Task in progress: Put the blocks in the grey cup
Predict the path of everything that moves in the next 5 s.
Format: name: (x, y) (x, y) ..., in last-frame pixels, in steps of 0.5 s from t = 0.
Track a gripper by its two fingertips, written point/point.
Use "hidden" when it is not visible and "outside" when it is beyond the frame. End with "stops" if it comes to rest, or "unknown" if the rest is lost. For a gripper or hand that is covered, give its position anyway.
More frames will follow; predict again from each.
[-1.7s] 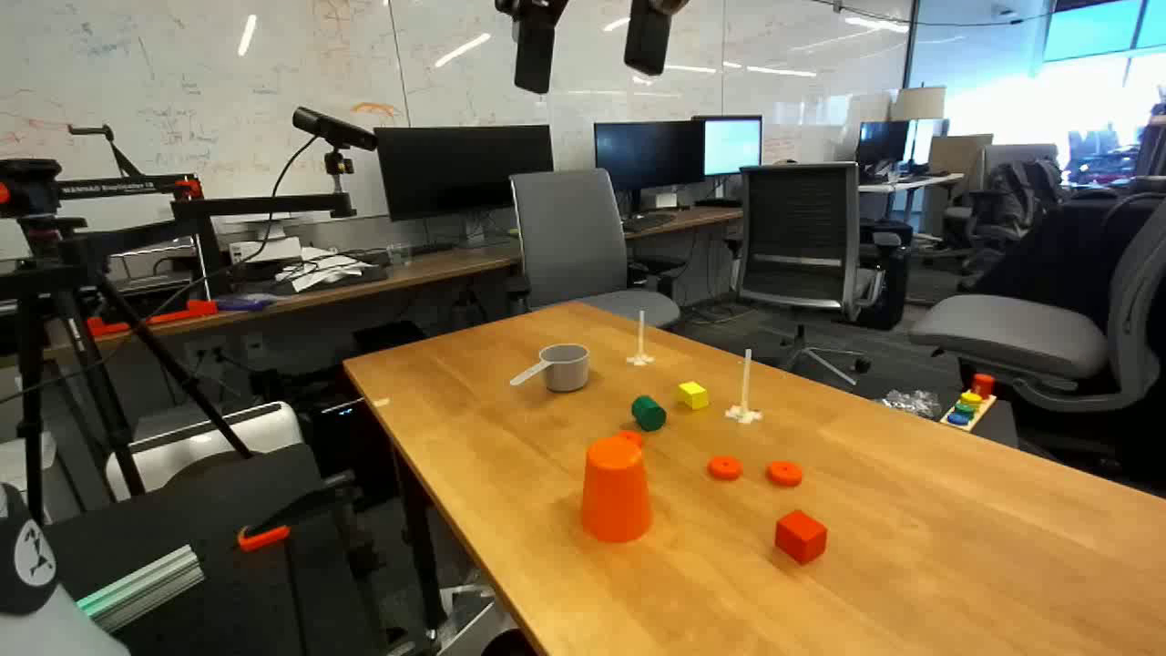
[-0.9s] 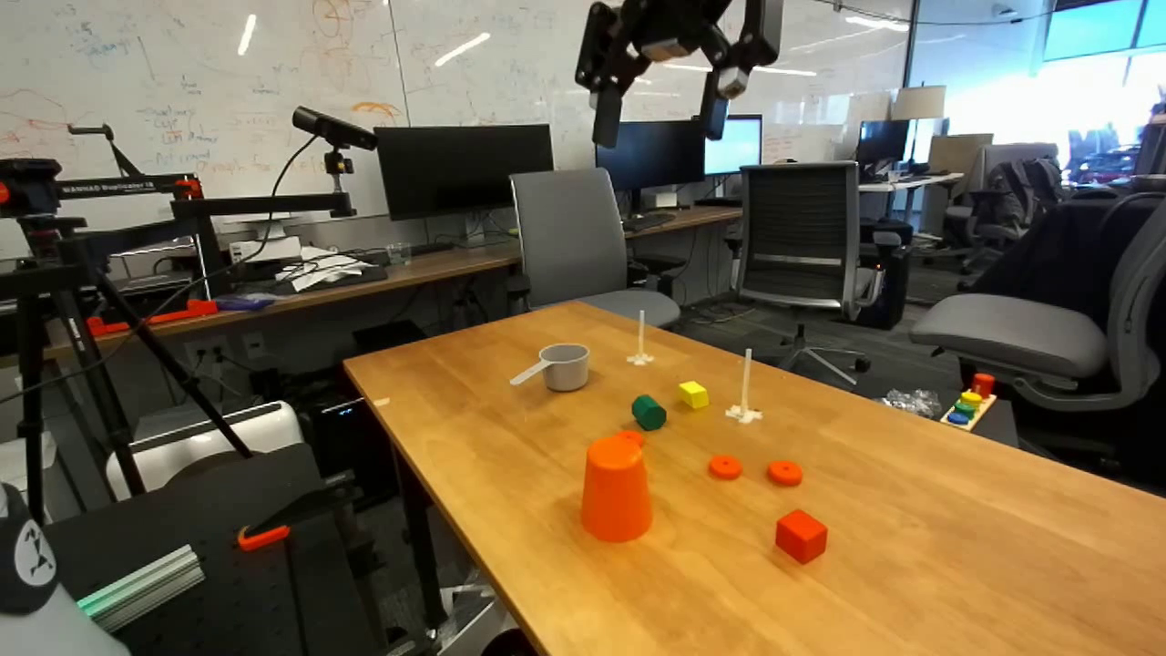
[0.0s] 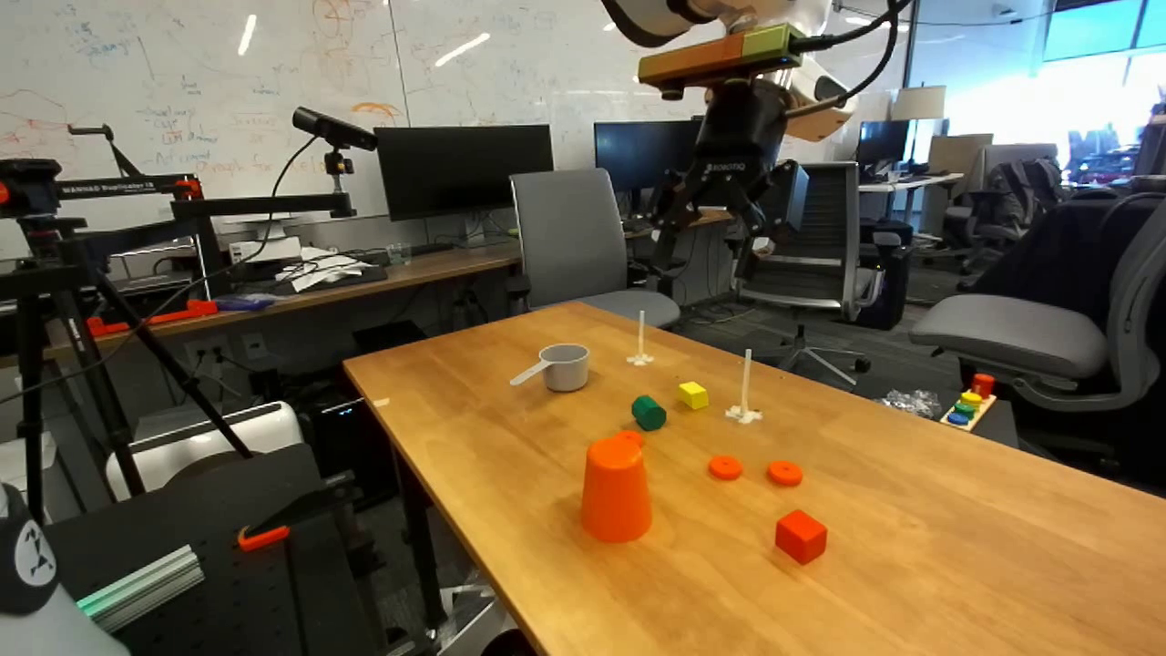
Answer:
gripper: (745, 281)/(665, 271) (729, 337)/(664, 325) (684, 382)/(628, 370) (693, 385)/(642, 371) (652, 397)/(611, 378) (655, 389)/(615, 368) (645, 409)/(609, 385) (660, 425)/(622, 398) (658, 421)/(620, 396) (651, 437)/(630, 424) (666, 435)/(633, 417)

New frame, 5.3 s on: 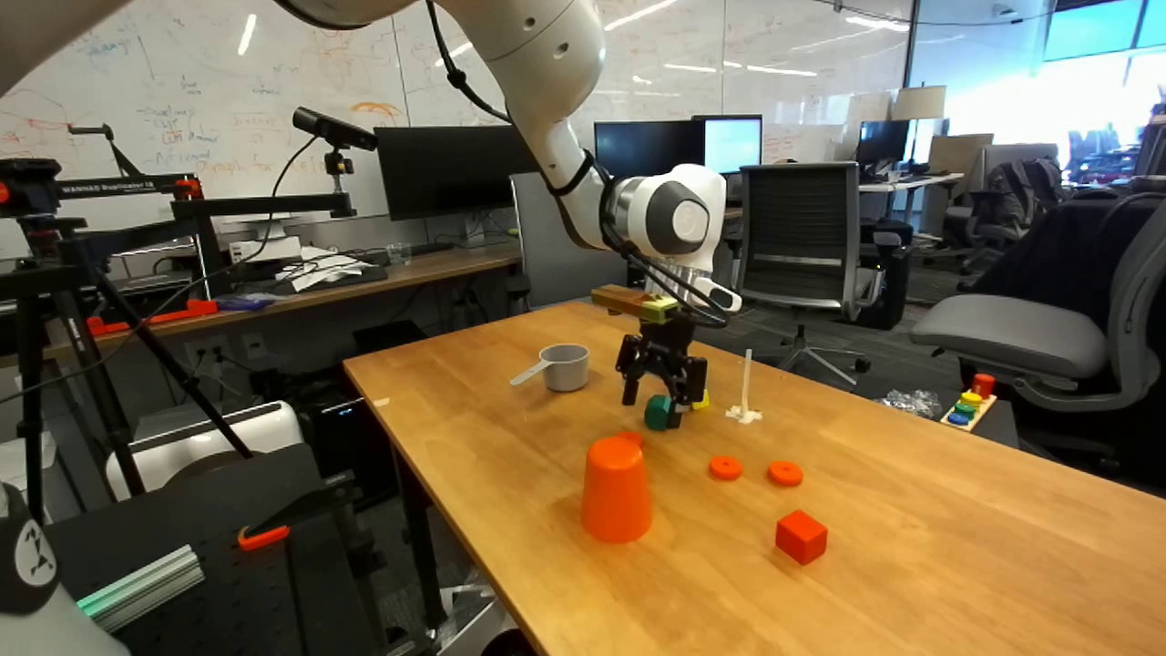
green cylinder block: (661, 414) (659, 414) (660, 414) (661, 414) (658, 412) (659, 409) (648, 397) (630, 352) (597, 336) hidden hidden
gripper: (672, 427)/(630, 406) (685, 418)/(635, 407) (689, 409)/(633, 413) (703, 405)/(650, 410) (679, 414)/(655, 411) (683, 413)/(659, 408) (671, 404)/(650, 397) (652, 354)/(632, 348) (618, 335)/(599, 330) (590, 341)/(566, 335) (626, 343)/(584, 335)

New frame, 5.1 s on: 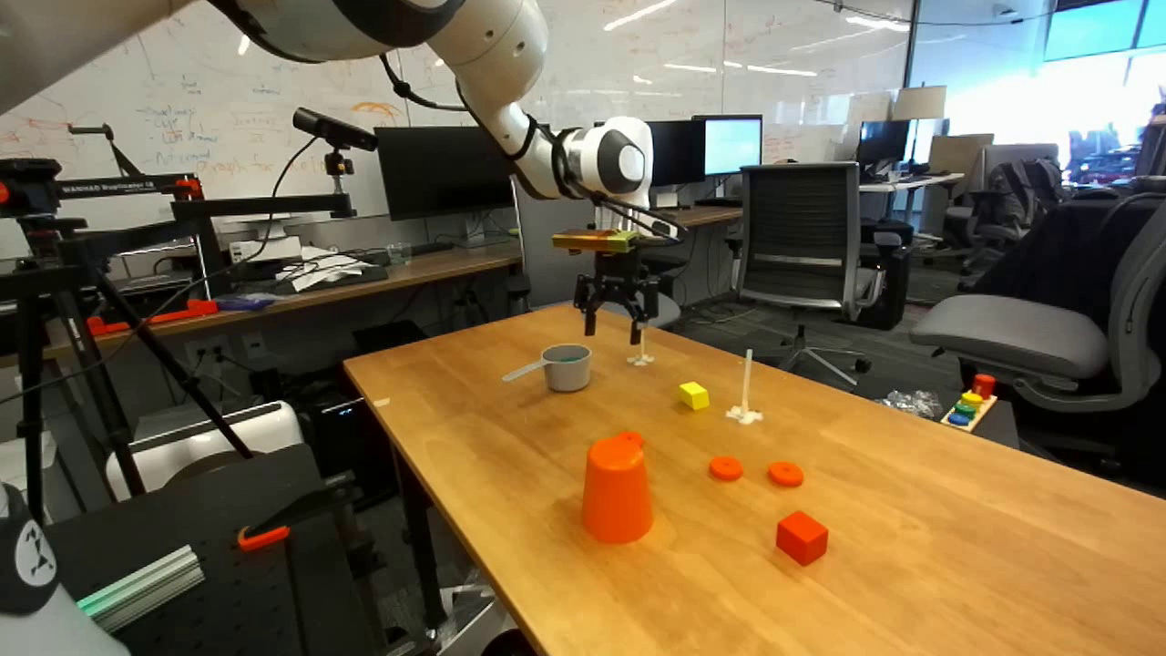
yellow cube block: (692, 395) (692, 395) (692, 395) (692, 395) (692, 395) (692, 395) (691, 391) (655, 364) (614, 335) (583, 321) (566, 329)
gripper: (635, 343)/(592, 335) (687, 351)/(639, 347) (709, 359)/(668, 347) (709, 363)/(670, 350) (704, 389)/(669, 371) (707, 394)/(679, 378) (706, 393)/(693, 384) (673, 359)/(661, 350) (621, 325)/(612, 315) (590, 335)/(582, 324) (576, 323)/(567, 313)

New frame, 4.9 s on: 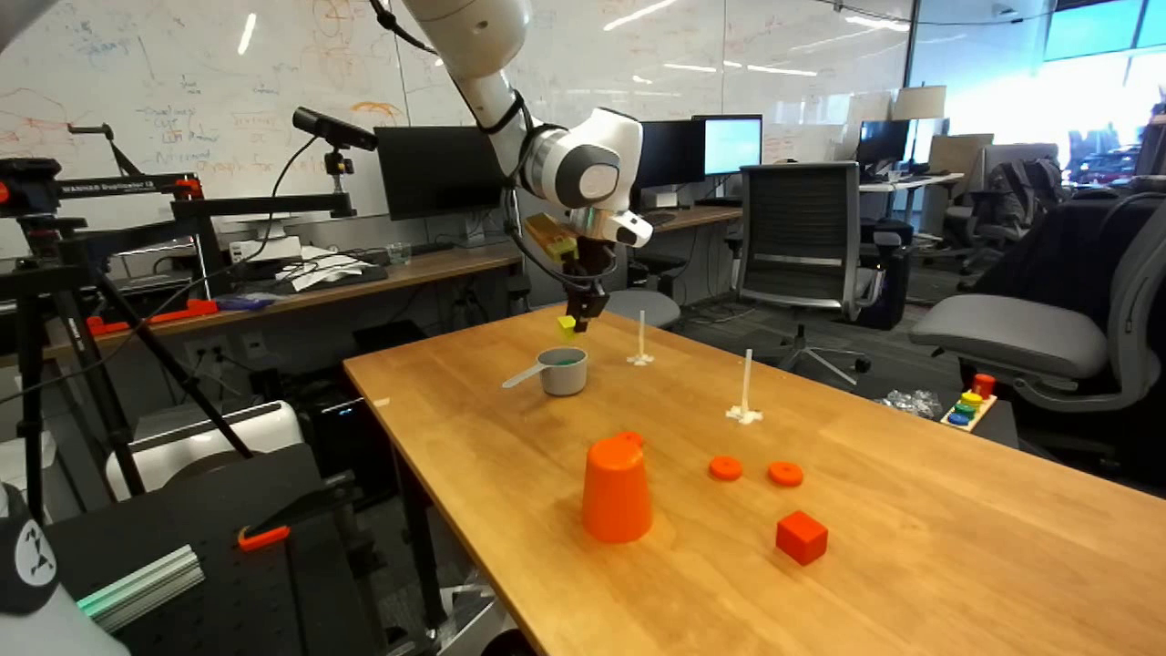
yellow cube block: (568, 324) (559, 343) (550, 359) stops
red cube block: (800, 536) (800, 536) (800, 536) (800, 536) (800, 536) (800, 536) (800, 536) (800, 536) (800, 536) (795, 519) (722, 406)
gripper: (580, 331)/(571, 320) (568, 323)/(559, 314) (598, 355)/(582, 336) (654, 381)/(632, 354) (743, 397)/(716, 365) (742, 447)/(715, 412) (800, 491)/(765, 453) (840, 517)/(800, 476) (812, 557)/(780, 512) (818, 548)/(800, 522) (736, 428)/(721, 409)

